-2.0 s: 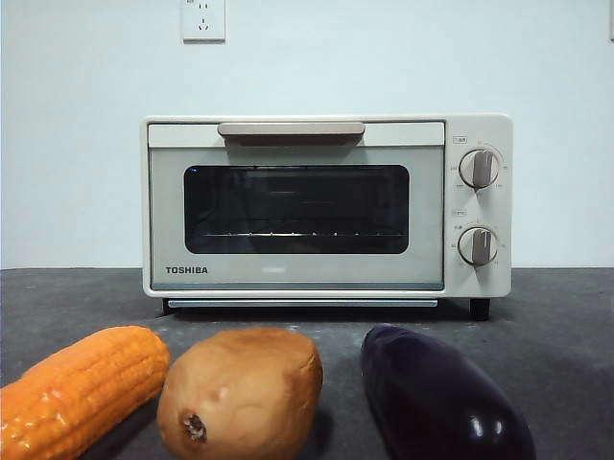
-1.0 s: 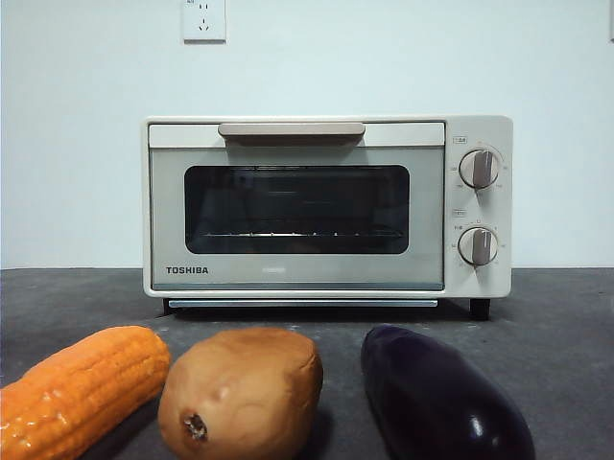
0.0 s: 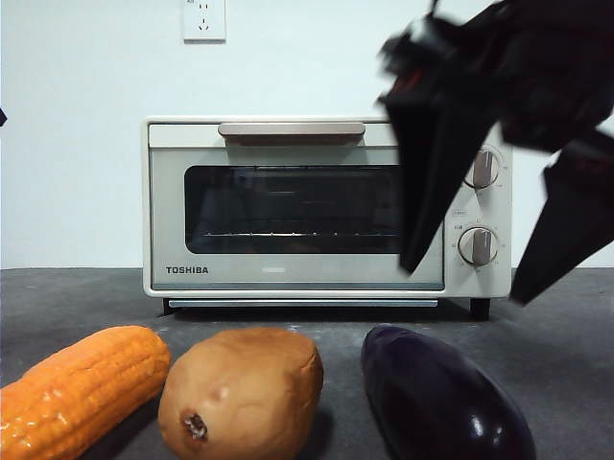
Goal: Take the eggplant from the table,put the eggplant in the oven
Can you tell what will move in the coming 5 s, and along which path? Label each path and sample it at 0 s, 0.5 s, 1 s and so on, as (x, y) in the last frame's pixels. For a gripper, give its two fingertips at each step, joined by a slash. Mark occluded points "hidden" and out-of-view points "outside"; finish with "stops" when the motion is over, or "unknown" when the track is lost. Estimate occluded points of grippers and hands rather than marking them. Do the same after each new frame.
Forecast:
purple eggplant: (445, 404) (475, 343) (556, 165) (590, 6) hidden hidden (559, 20) (360, 107) (307, 188) (319, 217) (319, 217)
oven door with glass window: (296, 206) (296, 206) (296, 206) (296, 206) (296, 207) (292, 232) (290, 310) stops
left gripper: (4, 122)/(4, 118) (15, 118)/(17, 114) (66, 102)/(71, 97) (226, 86)/(231, 82) (267, 131)/(272, 127) (246, 139)/(252, 134) (165, 73)/(170, 68) (8, 202)/(15, 196) (6, 200)/(13, 193) (11, 198)/(19, 191) (16, 222)/(23, 215)
right gripper: (407, 271)/(516, 302) (393, 331)/(483, 327) (513, 196)/(539, 179) (572, 23)/(596, 11) outside outside outside (307, 108)/(341, 94) (283, 205)/(297, 186) (289, 234)/(304, 212) (275, 235)/(292, 211)

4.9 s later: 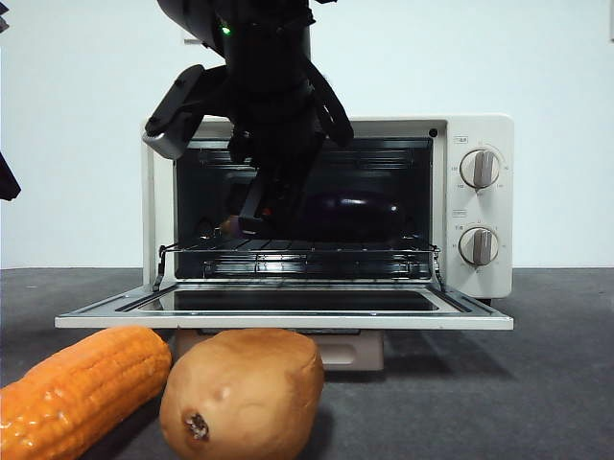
purple eggplant: (319, 217) (319, 217) (319, 217) (320, 215) (319, 206) (313, 208) (309, 211) stops
oven door with glass window: (290, 310) (290, 310) (290, 310) (290, 301) (292, 251) (296, 212) (298, 206) stops
left gripper: (11, 198)/(19, 191) (31, 315)/(39, 308) (66, 361)/(73, 354) (87, 349)/(94, 341) (123, 277)/(127, 271) (161, 173)/(164, 168) (150, 113)/(154, 106) (103, 71)/(109, 64) (16, 164)/(22, 154) (8, 164)/(15, 155) outside
right gripper: (275, 235)/(292, 211) outside outside outside outside outside outside (544, 121)/(612, 144) (593, 168)/(612, 192) (594, 157)/(612, 181) (594, 154)/(612, 178)

